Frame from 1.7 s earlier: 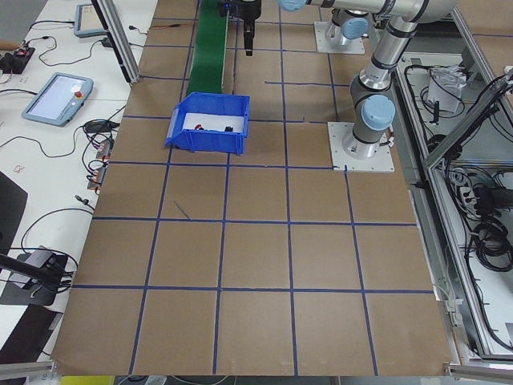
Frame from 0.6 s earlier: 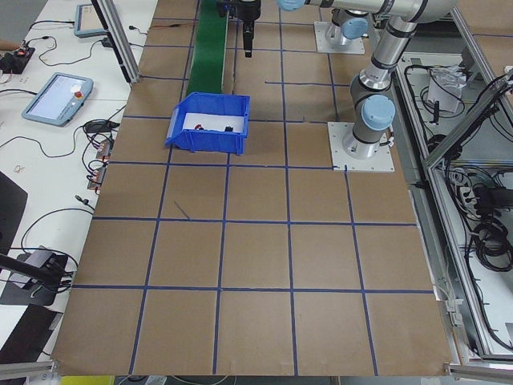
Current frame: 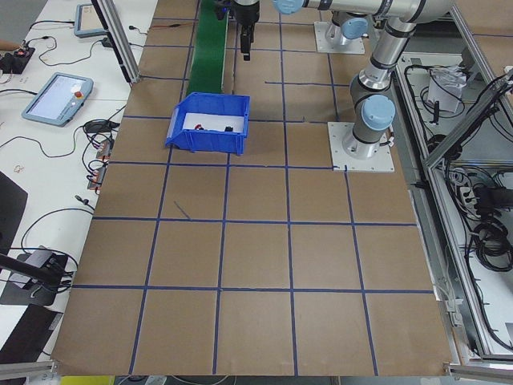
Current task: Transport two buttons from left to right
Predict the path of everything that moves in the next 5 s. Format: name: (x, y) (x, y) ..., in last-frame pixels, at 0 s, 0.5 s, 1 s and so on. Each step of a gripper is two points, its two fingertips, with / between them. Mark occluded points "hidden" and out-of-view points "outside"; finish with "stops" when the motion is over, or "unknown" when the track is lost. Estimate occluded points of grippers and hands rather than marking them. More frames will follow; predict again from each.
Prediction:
yellow push button: (228, 130) (228, 130) (228, 130) (228, 130) (228, 130) (228, 130) (228, 130) (228, 130) (227, 130) (225, 129) (221, 121)
robot's left gripper: (247, 60)/(250, 44) (232, 73)/(244, 59) (220, 90)/(239, 80) (216, 103)/(238, 98) (213, 109)/(235, 109) (217, 117)/(239, 117) (217, 123)/(239, 122) (216, 129)/(238, 128) (219, 133)/(235, 133) (221, 133)/(229, 133) (218, 123)/(226, 123)

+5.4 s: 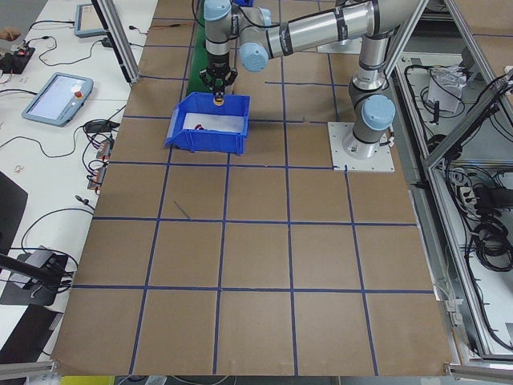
yellow push button: (219, 99) (215, 82) (211, 76) (208, 78) (204, 79) (204, 81) (204, 82) (203, 82) (201, 82) (200, 82) hidden
robot's left gripper: (215, 96)/(223, 95) (211, 74)/(219, 74) (204, 70)/(212, 71) (198, 73)/(205, 73) (198, 75)/(206, 75) (200, 77)/(208, 77) (201, 77)/(210, 78) (200, 76)/(210, 77) (189, 75)/(209, 75) (178, 91)/(199, 87) (181, 115)/(200, 107)

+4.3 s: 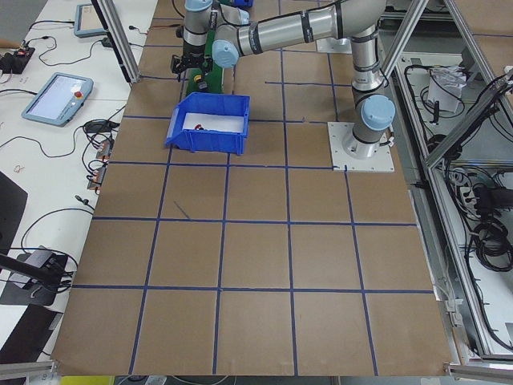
red push button: (199, 128) (199, 128) (199, 128) (199, 128) (199, 128) (199, 128) (200, 122) (203, 106) (206, 91) (207, 82) (206, 78)
robot's left gripper: (180, 82)/(201, 81) (179, 108)/(198, 101) (191, 123)/(208, 114) (195, 127)/(212, 117) (196, 132)/(212, 122) (197, 135)/(209, 127) (196, 129)/(203, 124) (197, 117)/(202, 111) (196, 91)/(202, 86) (202, 77)/(209, 75) (201, 75)/(210, 74)

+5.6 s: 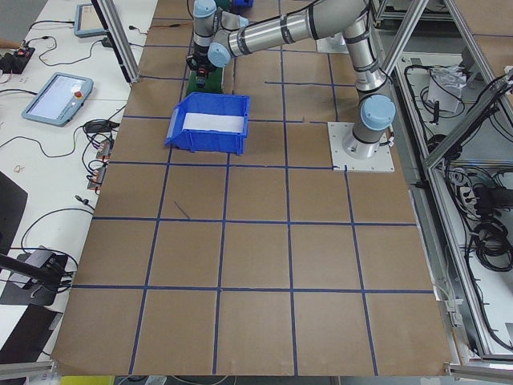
yellow push button: hidden hidden hidden hidden (205, 52) (205, 51) (205, 49) (206, 47) (206, 45) stops
red push button: (201, 79) (202, 80) (203, 79) (203, 77) (204, 75) (204, 73) (204, 70) (204, 68) (205, 66) (205, 64) (205, 62)
robot's left gripper: (198, 78)/(206, 78) (199, 79)/(211, 80) (198, 71)/(219, 71) (231, 68)/(249, 58) (248, 63)/(255, 47) (254, 64)/(256, 48) stops
robot's right gripper: (245, 4)/outside (245, 4)/outside (245, 4)/outside (245, 4)/outside (245, 5)/outside (238, 9)/outside (228, 12)/(220, 1) (216, 13)/(209, 3) (211, 13)/(204, 3) (208, 13)/(201, 3) (211, 17)/(207, 6)

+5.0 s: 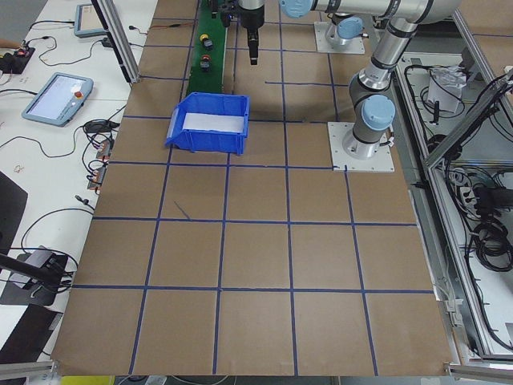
yellow push button: (207, 41) (207, 39) (207, 37) (207, 36) (207, 34) (208, 32) (208, 31) (208, 29) (208, 27) (208, 26) hidden
red push button: (205, 62) (205, 60) (206, 58) (206, 56) (206, 54) (206, 52) (206, 51) (207, 49) (207, 47) stops
robot's right gripper: (211, 17)/(207, 6) (212, 19)/(212, 7) (210, 18)/(211, 6) (208, 22)/(209, 10) (206, 24)/(207, 13) (207, 25)/(203, 14) (207, 27)/(201, 16) (208, 28)/(201, 17) (210, 30)/(203, 19) (210, 30)/(204, 19) (209, 25)/(204, 15)

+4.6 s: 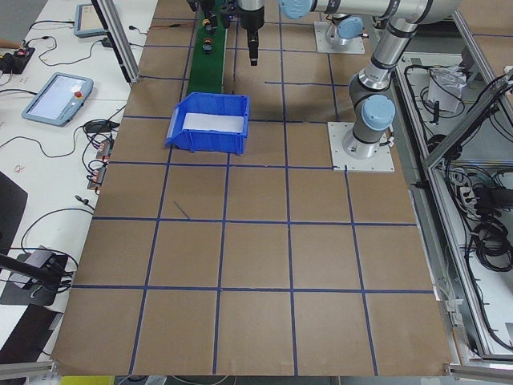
red push button: (208, 45) (208, 43) (208, 42) (208, 40) (208, 38) (208, 37) (208, 35) (209, 34) (209, 32) stops
robot's right gripper: (210, 30)/(204, 19) (209, 21)/(204, 12) outside outside outside outside outside outside outside outside outside

